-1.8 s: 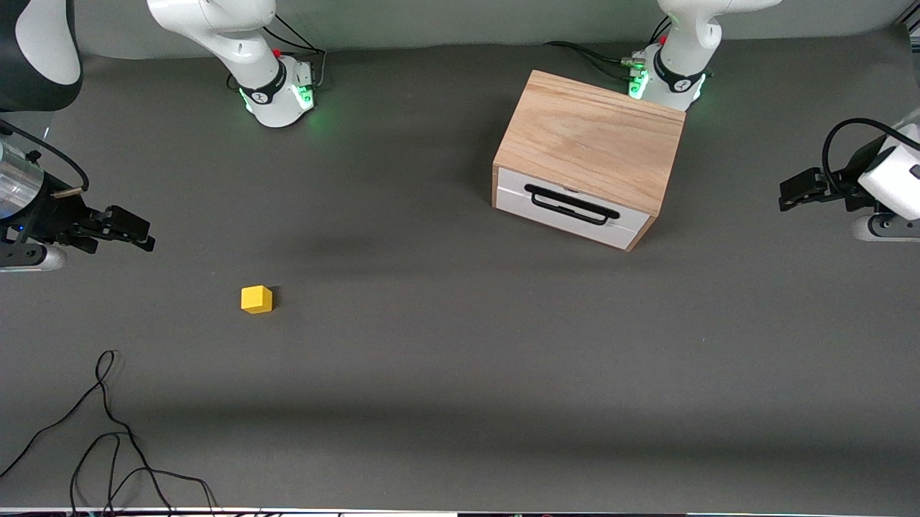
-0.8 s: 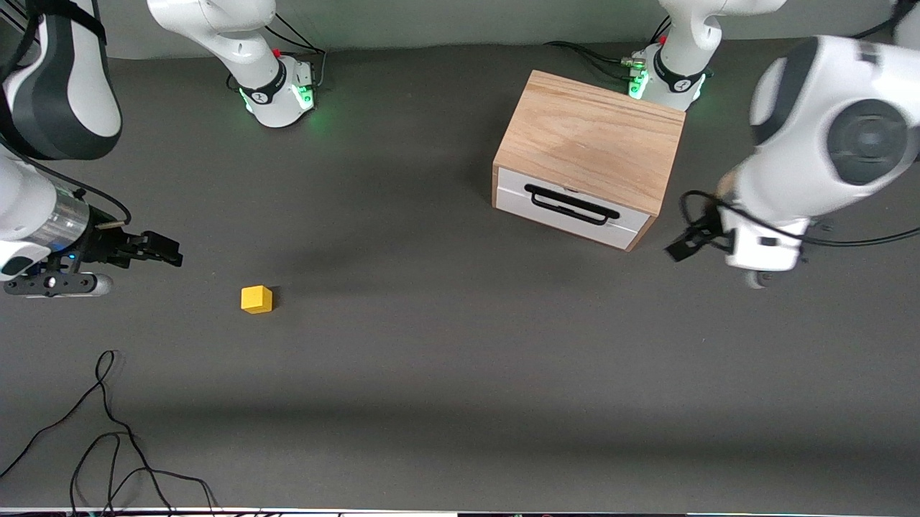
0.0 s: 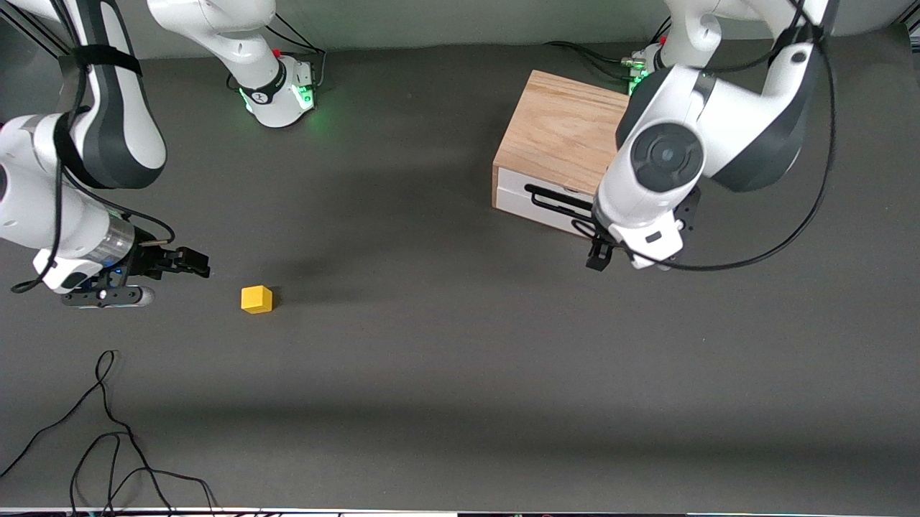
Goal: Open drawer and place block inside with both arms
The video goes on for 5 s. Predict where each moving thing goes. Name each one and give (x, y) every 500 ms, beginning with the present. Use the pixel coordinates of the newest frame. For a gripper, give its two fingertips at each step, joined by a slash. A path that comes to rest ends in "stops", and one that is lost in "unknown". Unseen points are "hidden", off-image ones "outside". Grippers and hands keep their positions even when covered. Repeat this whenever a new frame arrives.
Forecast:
white-fronted wooden drawer: (579, 175) (579, 175) (579, 175) (579, 175) (579, 175) (579, 175) (579, 175) (579, 175) (577, 182) (573, 195) (569, 209)
robot's left gripper: (597, 255)/(611, 210) (579, 266)/(591, 223) (573, 265)/(584, 224) (560, 250)/(573, 211) (559, 240)/(573, 202) (557, 243)/(570, 205) (558, 245)/(572, 207) (567, 251)/(580, 214) (565, 255)/(577, 217) (558, 273)/(571, 234) (549, 296)/(562, 257)
robot's right gripper: (162, 275)/(206, 273) (181, 283)/(223, 280) (202, 292)/(241, 288) (234, 304)/(271, 299) (243, 304)/(279, 300) (245, 305)/(278, 300) (252, 305)/(273, 302) stops

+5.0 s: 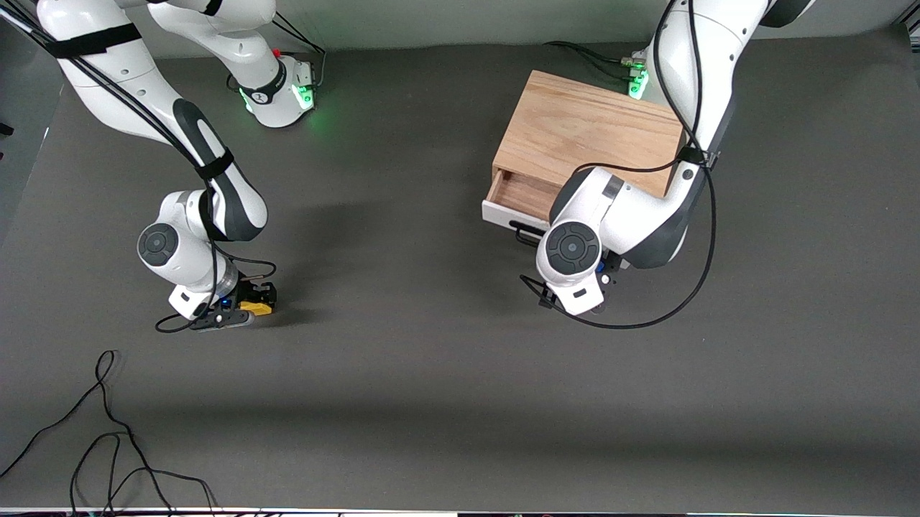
yellow block: (256, 302) (239, 302) (214, 298) (222, 277) (314, 238) (417, 220) (520, 203) (546, 204) (544, 211) (543, 214) (545, 219)
white-fronted wooden drawer: (569, 207) (564, 224) (561, 234) stops
robot's left gripper: (550, 293)/(564, 254) (544, 315)/(557, 276) (546, 346)/(560, 305) (667, 356)/(688, 309) (776, 285)/(823, 255) (788, 245)/(844, 234) (779, 225)/(838, 220) (791, 220)/(851, 218) (784, 221)/(845, 220) stops
robot's right gripper: (250, 307)/(270, 304) (239, 308)/(261, 305) (203, 303)/(227, 301) (211, 279)/(239, 281) (313, 236)/(342, 242) (430, 228)/(458, 235) (516, 205)/(542, 211) (535, 207)/(559, 214) (530, 215)/(553, 222) (529, 219)/(551, 226) (533, 221)/(557, 228)

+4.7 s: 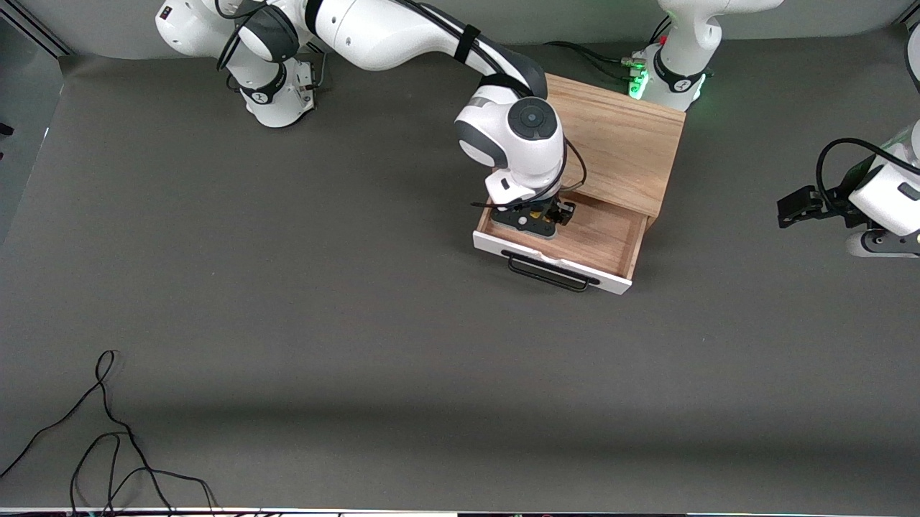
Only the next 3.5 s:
robot's right gripper: (529, 219)/(552, 226) (532, 218)/(563, 227) (529, 217)/(568, 229) (497, 223)/(540, 238) (385, 247)/(429, 267) (229, 268)/(272, 284) (139, 251)/(185, 262) (115, 244)/(165, 250)

